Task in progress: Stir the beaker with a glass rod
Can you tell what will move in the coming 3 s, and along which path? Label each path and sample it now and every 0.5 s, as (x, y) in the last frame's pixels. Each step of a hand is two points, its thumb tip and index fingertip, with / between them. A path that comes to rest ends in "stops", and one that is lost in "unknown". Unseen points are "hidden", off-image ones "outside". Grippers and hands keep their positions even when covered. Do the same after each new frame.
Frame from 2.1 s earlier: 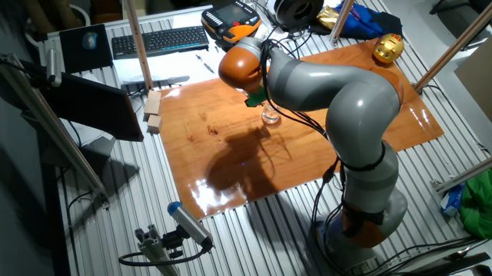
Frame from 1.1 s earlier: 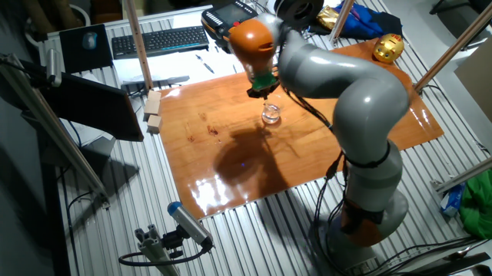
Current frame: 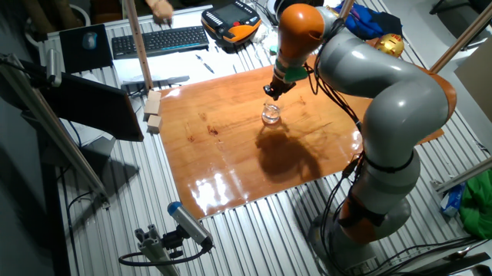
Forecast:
human hand: (156, 16)/(162, 19) (155, 18)/(161, 22) (154, 22)/(163, 27) (113, 23)/(119, 29) (138, 25)/(145, 30) (168, 29)/(176, 33) (174, 33)/(182, 35)

